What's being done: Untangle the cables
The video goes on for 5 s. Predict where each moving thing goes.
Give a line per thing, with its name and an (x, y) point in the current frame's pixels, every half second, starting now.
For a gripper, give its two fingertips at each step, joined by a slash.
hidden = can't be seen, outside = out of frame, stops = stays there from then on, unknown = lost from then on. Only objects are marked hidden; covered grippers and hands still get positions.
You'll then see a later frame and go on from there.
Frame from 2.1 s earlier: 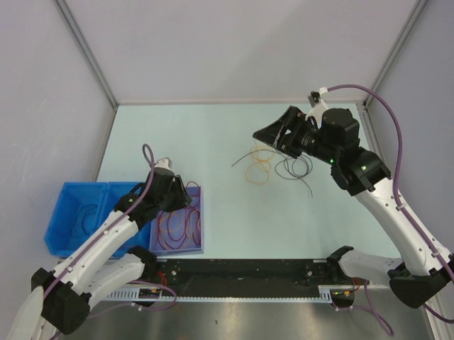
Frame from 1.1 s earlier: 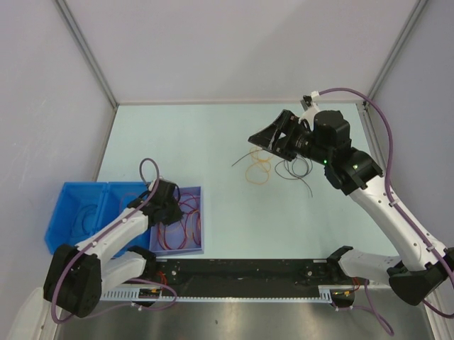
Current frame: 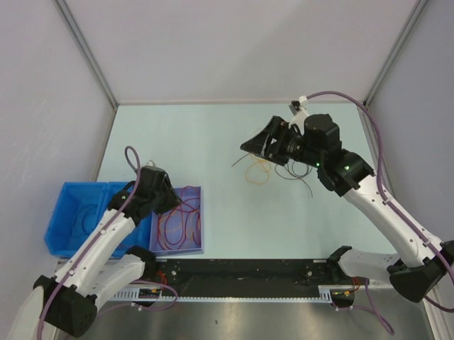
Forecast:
thin black cable: (282, 165) (282, 165) (282, 165) (282, 165) (282, 165) (281, 165) (270, 157) (241, 133) (238, 172) (235, 185) (236, 185)
robot's left gripper: (172, 206)/(180, 201) (161, 194)/(169, 190) (153, 188)/(162, 187) (156, 185)/(165, 184) (154, 185)/(164, 184) (152, 185)/(163, 184) (152, 185)/(162, 184) (152, 185)/(162, 184) (152, 185)/(162, 184) (176, 187)/(185, 187) (209, 183)/(223, 185)
robot's right gripper: (242, 146)/(255, 152) (221, 165)/(234, 169) (228, 159)/(242, 163) (260, 153)/(275, 157) (293, 172)/(309, 177) (302, 193)/(313, 196) (301, 191)/(301, 191) (246, 113)/(246, 113) (254, 116)/(254, 116) (245, 168)/(246, 167) (261, 180)/(281, 180)

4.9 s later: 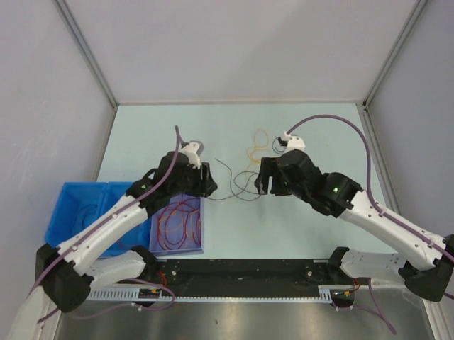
thin black cable: (236, 185) (236, 185) (236, 185) (236, 185) (237, 186) (235, 183) (236, 163) (230, 176) (223, 160) (225, 160) (221, 155)
robot's left gripper: (205, 184)/(216, 186) (223, 182)/(241, 186) (228, 183)/(248, 186) (231, 185)/(248, 188) (236, 188)/(239, 188) (236, 178)/(236, 178) (231, 123)/(231, 123) (215, 142)/(215, 142) (208, 115)/(208, 115) (207, 117)/(207, 117) (203, 120)/(203, 120)
robot's right gripper: (256, 182)/(277, 181) (263, 195)/(282, 197) (262, 204)/(279, 206) (268, 207)/(284, 209) (271, 206)/(286, 209) (270, 206)/(285, 209) (269, 206)/(283, 208) (268, 206)/(282, 208) (254, 197)/(271, 197) (243, 179)/(258, 180) (247, 175)/(247, 175)

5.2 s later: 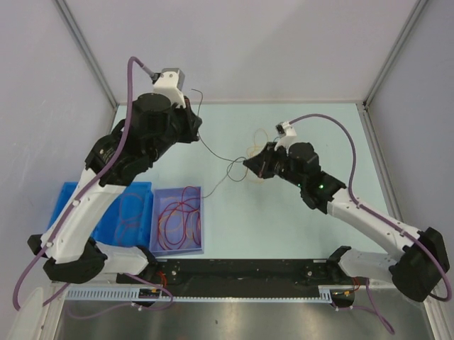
thin black cable: (219, 152) (186, 153) (150, 161) (114, 172) (91, 175) (84, 170) (100, 183) (115, 205) (117, 214) (120, 222) (121, 225)
robot's left gripper: (199, 119)/(199, 119) (175, 122)/(175, 122) (126, 151)/(126, 151) (97, 165)/(97, 165) (82, 164)/(82, 164) (63, 159)/(63, 159) (90, 163)/(90, 163) (123, 178)/(123, 178) (115, 188)/(115, 188) (110, 189)/(115, 187) (113, 188)/(120, 185)
robot's right gripper: (244, 162)/(244, 162) (217, 150)/(217, 150) (148, 181)/(148, 181) (113, 197)/(113, 197) (94, 187)/(94, 187) (94, 158)/(94, 158) (98, 167)/(98, 167) (116, 182)/(116, 182) (112, 195)/(112, 195) (114, 196)/(123, 192) (125, 192)/(136, 187)

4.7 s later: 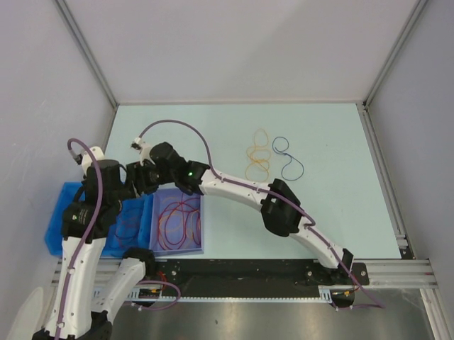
dark blue cable: (287, 158) (287, 158) (287, 158) (287, 158) (287, 158) (287, 158) (287, 158) (286, 159) (281, 149) (270, 154) (266, 160)
robot's left gripper: (110, 190)/(117, 186) (118, 186)/(127, 182) (146, 177)/(157, 174) (183, 174)/(195, 173) (221, 193)/(232, 195) (235, 211)/(245, 214) (238, 214)/(248, 218) (240, 214)/(250, 217) (240, 215)/(249, 218) (235, 200)/(245, 204) (228, 176)/(245, 185)
robot's right gripper: (120, 198)/(130, 193) (132, 187)/(144, 182) (181, 158)/(195, 155) (239, 146)/(253, 148) (272, 140)/(285, 145) (282, 148)/(294, 151) (284, 151)/(293, 153) (287, 154)/(288, 154) (284, 152)/(284, 152) (280, 110)/(280, 110) (280, 139)/(284, 140)

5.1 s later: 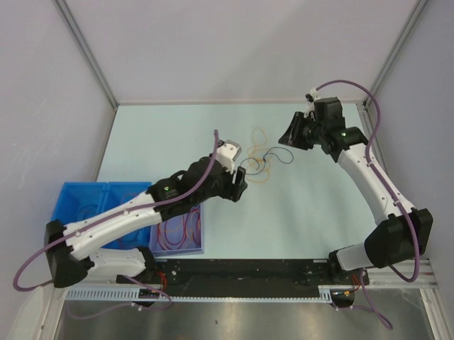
dark blue cable: (266, 160) (266, 160) (266, 160) (266, 160) (268, 158) (270, 144) (273, 123) (217, 145) (162, 144) hidden (54, 210)
robot's left gripper: (230, 176)/(246, 185) (255, 169)/(268, 176) (265, 162)/(275, 167) (262, 162)/(270, 167) (267, 165)/(267, 165) (269, 147)/(269, 147) (263, 116)/(263, 116) (220, 132)/(220, 132) (148, 133)/(148, 133) (87, 161)/(87, 161) (52, 185)/(52, 185)
robot's right gripper: (281, 141)/(286, 143) (301, 168)/(308, 171) (296, 172)/(302, 176) (294, 176)/(299, 179) (294, 178)/(299, 180) (294, 178)/(299, 180) (296, 174)/(301, 177) (292, 176)/(297, 178) (279, 180)/(283, 182) (263, 189)/(268, 190) (251, 195)/(255, 196)

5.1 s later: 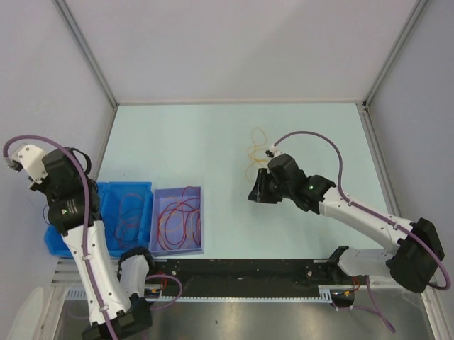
dark blue cable: (54, 210) hidden hidden hidden hidden (85, 228) stops
robot's left gripper: (53, 187)/(53, 187) (51, 198)/(66, 178) (60, 191)/(81, 167) (93, 203)/(111, 182) (98, 217)/(113, 193) (101, 221)/(113, 197) (112, 219)/(122, 197) (124, 209)/(137, 190) (119, 198)/(136, 179) (122, 184)/(142, 168) (148, 182)/(169, 176)
robot's right gripper: (249, 197)/(254, 197) (247, 202)/(251, 202) (248, 202)/(253, 202) (254, 197)/(259, 197) (257, 198)/(262, 198) (257, 198)/(262, 198) (257, 198)/(263, 198) (258, 197)/(264, 198) (260, 194)/(266, 195) (266, 173)/(271, 174) (261, 160)/(266, 162)

